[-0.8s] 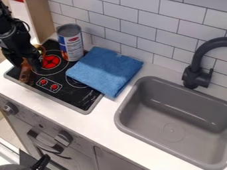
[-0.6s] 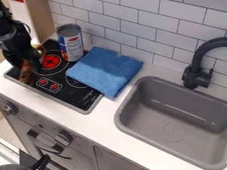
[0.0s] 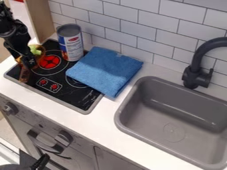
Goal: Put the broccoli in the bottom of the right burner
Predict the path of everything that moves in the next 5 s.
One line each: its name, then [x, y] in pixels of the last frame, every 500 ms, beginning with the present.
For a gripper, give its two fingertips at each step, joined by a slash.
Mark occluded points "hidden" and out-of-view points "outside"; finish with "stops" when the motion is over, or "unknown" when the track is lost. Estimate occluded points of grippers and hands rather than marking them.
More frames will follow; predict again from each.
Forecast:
green toy broccoli: [33, 51] [33, 51] [33, 51] [33, 51] [33, 52] [33, 53] [32, 53] [33, 53] [30, 40] [33, 51] [45, 65]
black robot gripper: [20, 61]/[32, 68] [13, 47]/[26, 57] [17, 45]/[29, 54] [22, 43]/[32, 51] [26, 47]/[36, 55] [30, 51]/[38, 59] [30, 52]/[37, 59] [32, 53]/[38, 59] [29, 40]/[35, 46] [32, 51]/[39, 57] [45, 65]/[52, 71]

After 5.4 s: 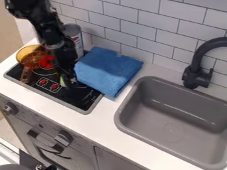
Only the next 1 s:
green toy broccoli: [66, 81] [71, 89] [73, 94]
black robot gripper: [65, 81]/[72, 87] [70, 85]/[78, 93] [71, 85]/[81, 94]

